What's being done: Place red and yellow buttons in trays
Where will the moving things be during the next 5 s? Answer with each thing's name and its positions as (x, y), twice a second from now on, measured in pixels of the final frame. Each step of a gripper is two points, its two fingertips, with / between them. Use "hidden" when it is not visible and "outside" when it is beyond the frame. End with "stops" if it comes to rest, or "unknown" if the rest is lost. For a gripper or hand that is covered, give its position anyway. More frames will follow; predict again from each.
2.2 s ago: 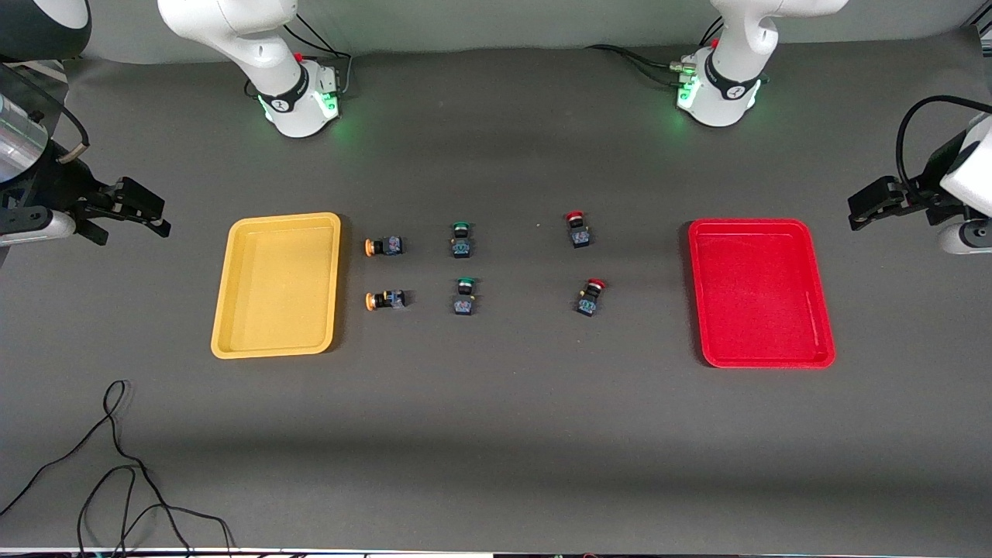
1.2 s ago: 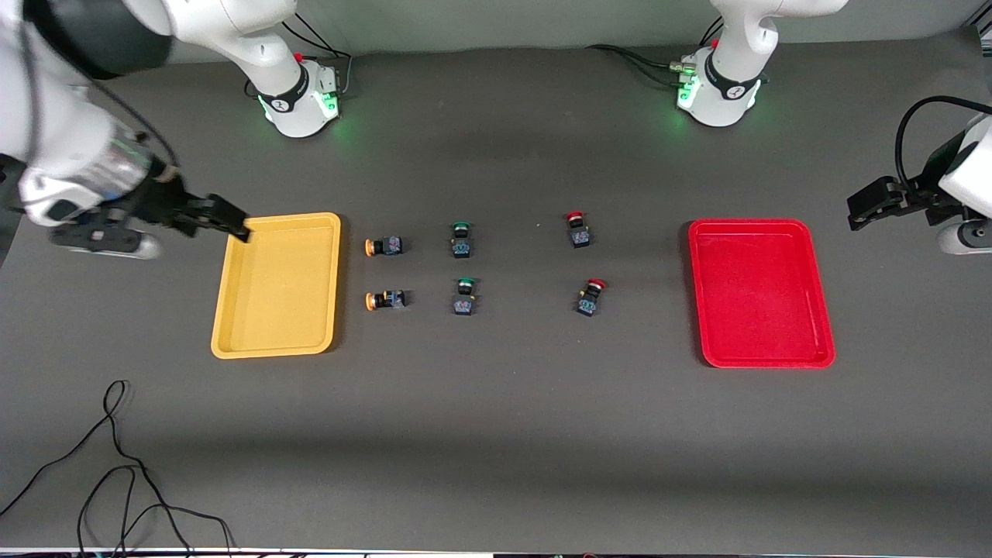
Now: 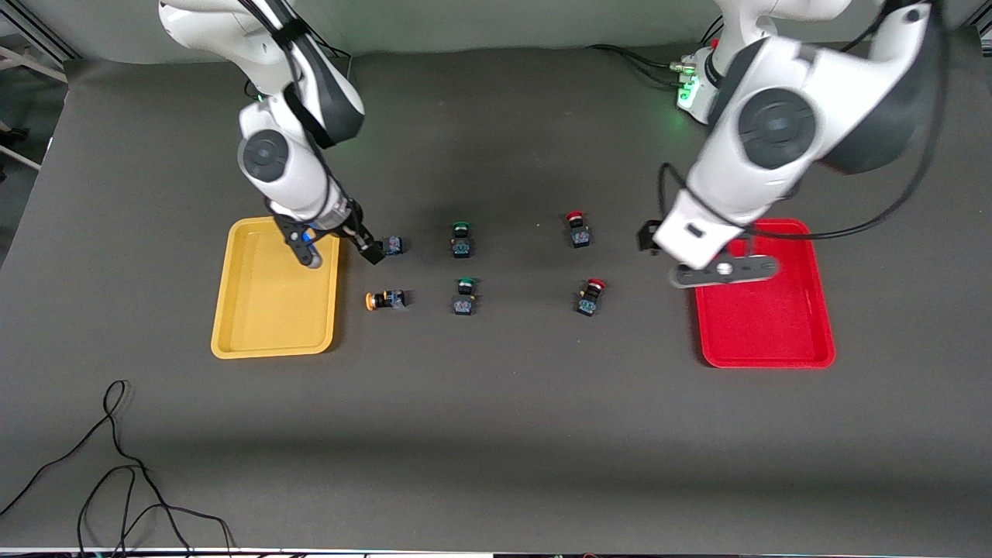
yellow button: (384, 246) (384, 246) (384, 247) (382, 250) (379, 251) (362, 247) (303, 250) (282, 256) (286, 260) hidden hidden
red button: (578, 229) hidden hidden hidden hidden hidden hidden (749, 242) (755, 260) (740, 265) (729, 270)
robot's left gripper: (654, 251)/(710, 244) (595, 256)/(643, 251) (572, 249)/(614, 246) (561, 241)/(599, 239) (571, 240)/(588, 240) (580, 245)/(598, 243) (663, 252)/(687, 249) (769, 266)/(795, 265) (751, 279)/(772, 277) (725, 277)/(744, 276) (721, 275)/(764, 273)
robot's right gripper: (360, 224)/(382, 256) (385, 234)/(403, 264) (385, 233)/(403, 263) (390, 239)/(400, 256) (391, 241)/(399, 255) (388, 232)/(397, 246) (308, 234)/(320, 247) (283, 244)/(294, 255) (282, 246)/(302, 265) (272, 238)/(300, 267) (346, 263)/(371, 299)

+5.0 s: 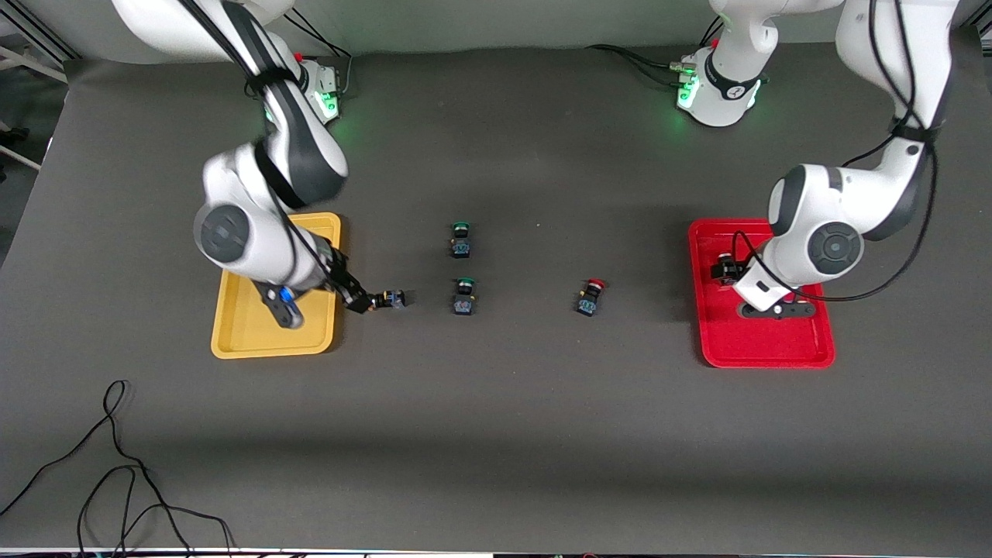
yellow button: (386, 299) (386, 299) (386, 299) (386, 299) (384, 296) (379, 287) (326, 268) (262, 272) (253, 290) (273, 302) (284, 307)
red button: (589, 298) (589, 298) hidden hidden hidden hidden hidden (811, 296) (817, 294) (802, 290) (775, 285)
robot's left gripper: (721, 275)/(764, 273) (672, 284)/(722, 277) (583, 299)/(630, 293) (562, 303)/(603, 301) (567, 304)/(601, 303) (573, 306)/(592, 306) (605, 311)/(626, 309) (736, 311)/(760, 308) (820, 307)/(842, 306) (780, 298)/(799, 298) (762, 288)/(785, 287)
robot's right gripper: (346, 263)/(370, 298) (371, 276)/(390, 310) (374, 276)/(392, 310) (378, 279)/(394, 311) (388, 290)/(394, 302) (382, 278)/(389, 290) (327, 262)/(336, 274) (250, 267)/(261, 277) (254, 289)/(265, 299) (273, 298)/(282, 307) (283, 303)/(292, 312)

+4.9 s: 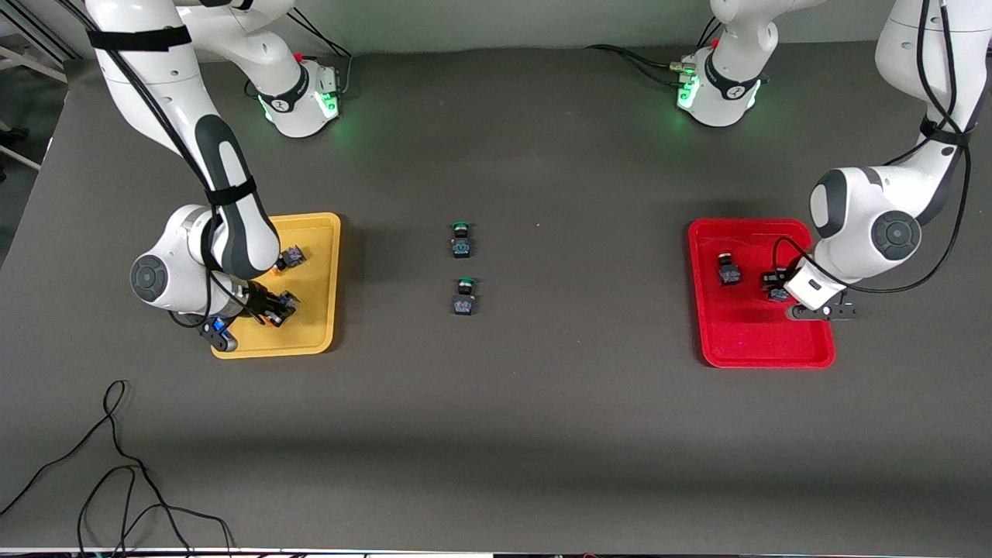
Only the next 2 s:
robot's left gripper: (766, 290)/(785, 289) (761, 287)/(803, 286) (800, 279)/(851, 278) (836, 267)/(898, 265) (851, 242)/(919, 239)
robot's right gripper: (283, 303)/(292, 312) (280, 303)/(294, 316) (259, 299)/(286, 322) (186, 267)/(226, 282) (136, 230)/(189, 226)

